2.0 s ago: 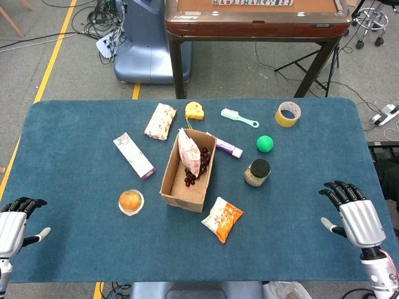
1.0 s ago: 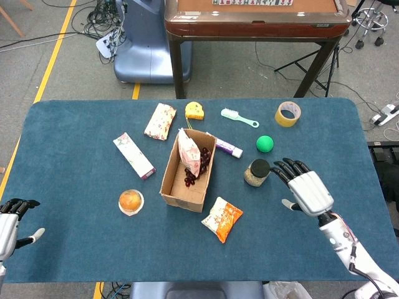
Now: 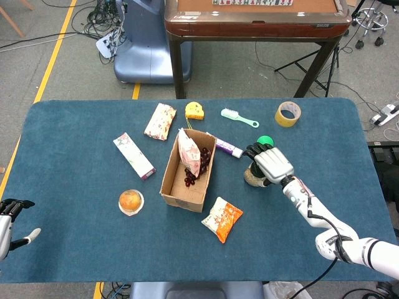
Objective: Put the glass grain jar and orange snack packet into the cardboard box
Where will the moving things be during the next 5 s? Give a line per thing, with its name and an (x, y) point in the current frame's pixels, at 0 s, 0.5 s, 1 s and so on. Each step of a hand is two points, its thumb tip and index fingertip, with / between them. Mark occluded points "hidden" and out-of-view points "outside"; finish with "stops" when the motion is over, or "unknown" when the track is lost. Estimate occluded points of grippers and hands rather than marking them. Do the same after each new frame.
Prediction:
glass grain jar with black lid: (257, 173) (257, 173) (257, 173) (257, 173) (257, 173) (255, 167) (238, 158) (204, 167) (189, 181) (190, 189) (188, 189)
left robot hand: (40, 229)/(34, 204) (40, 229)/(34, 204) (40, 229)/(34, 204) (40, 229)/(34, 204) (40, 229)/(34, 204) (39, 229)/(34, 204) (40, 229)/(34, 204) (37, 228)/(31, 204) (31, 228)/(24, 203) stops
right robot hand: (261, 184)/(242, 154) (264, 185)/(246, 158) (268, 185)/(250, 159) (266, 184)/(248, 158) (264, 183)/(246, 157) (263, 177)/(248, 151) (247, 170)/(233, 143) (215, 179)/(197, 152) (200, 189)/(180, 162) (203, 192)/(177, 161) (219, 210)/(190, 186)

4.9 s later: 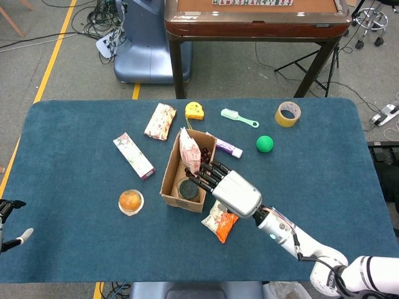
orange and white snack packet: (223, 219) (223, 219) (223, 219) (223, 219) (223, 219) (223, 219) (225, 219) (228, 220) (230, 220) (222, 215) (207, 196)
left robot hand: (33, 229)/(26, 204) (34, 229)/(28, 204) (35, 229)/(28, 204) (35, 229)/(28, 204) (32, 229)/(25, 205) (27, 230)/(19, 206) (23, 231)/(15, 208) (21, 232)/(12, 208) (22, 232)/(13, 208) (23, 232)/(15, 209) (24, 232)/(16, 209)
right robot hand: (219, 206)/(189, 178) (219, 227)/(194, 220) (224, 234)/(200, 234) (226, 234)/(201, 237) (225, 232)/(200, 233) (224, 230)/(199, 231) (222, 229)/(200, 230) (222, 229)/(202, 230) (222, 229)/(204, 230) (218, 226)/(197, 227) (203, 208)/(182, 207)

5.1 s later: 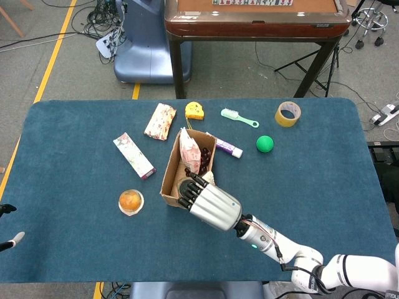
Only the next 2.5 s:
orange and white snack packet: (203, 192) (190, 181) (180, 186) stops
left robot hand: (24, 232)/(16, 209) (26, 233)/(17, 209) (24, 233)/(17, 209) (27, 232)/(20, 208) (37, 233)/(32, 209) (41, 232)/(35, 209)
right robot hand: (200, 204)/(179, 202) (189, 188)/(170, 170) (186, 185)/(156, 155) (222, 185)/(197, 154) (283, 195)/(273, 161) (322, 211)/(322, 175)

